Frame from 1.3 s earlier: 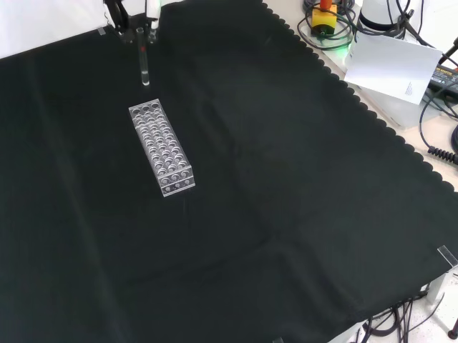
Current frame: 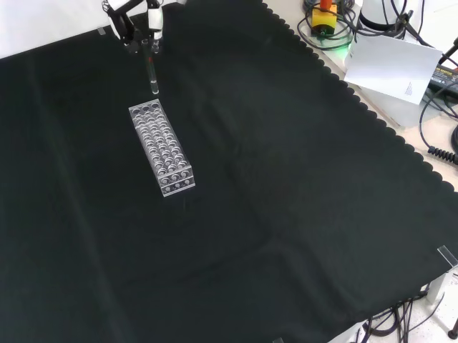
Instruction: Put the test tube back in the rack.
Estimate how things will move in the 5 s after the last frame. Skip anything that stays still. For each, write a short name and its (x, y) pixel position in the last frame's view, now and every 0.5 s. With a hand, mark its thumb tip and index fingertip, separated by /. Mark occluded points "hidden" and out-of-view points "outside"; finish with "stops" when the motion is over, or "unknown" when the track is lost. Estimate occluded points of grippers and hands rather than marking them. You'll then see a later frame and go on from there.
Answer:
clear glass test tube: (150, 67) (151, 73) (151, 78) (152, 79) (154, 82) (153, 83) (150, 81) (145, 78) (146, 79) (148, 83) (149, 83)
black and white robot hand: (135, 49)/(155, 49) (135, 56)/(154, 55) (135, 62)/(154, 61) (136, 64)/(156, 63) (137, 67)/(157, 66) (137, 69)/(157, 68) (133, 68)/(153, 67) (129, 65)/(149, 64) (131, 67)/(151, 66) stops

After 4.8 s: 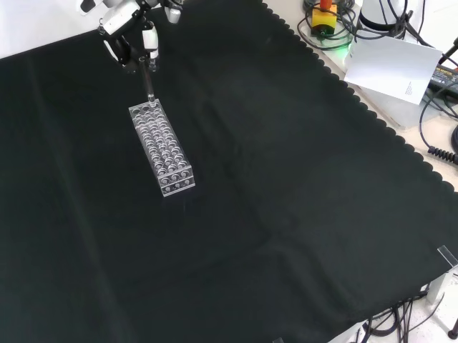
clear glass test tube: (147, 82) (150, 84) (153, 89) (154, 92) (153, 93) (153, 93) (153, 95) (154, 97) (157, 100) (160, 103) (160, 104)
black and white robot hand: (132, 69)/(152, 68) (134, 70)/(155, 68) (137, 76)/(158, 74) (139, 80)/(159, 77) (138, 80)/(158, 78) (138, 81)/(157, 79) (138, 83)/(157, 81) (139, 85)/(159, 83) (143, 89)/(162, 86) (147, 92)/(166, 89) (139, 98)/(168, 92)

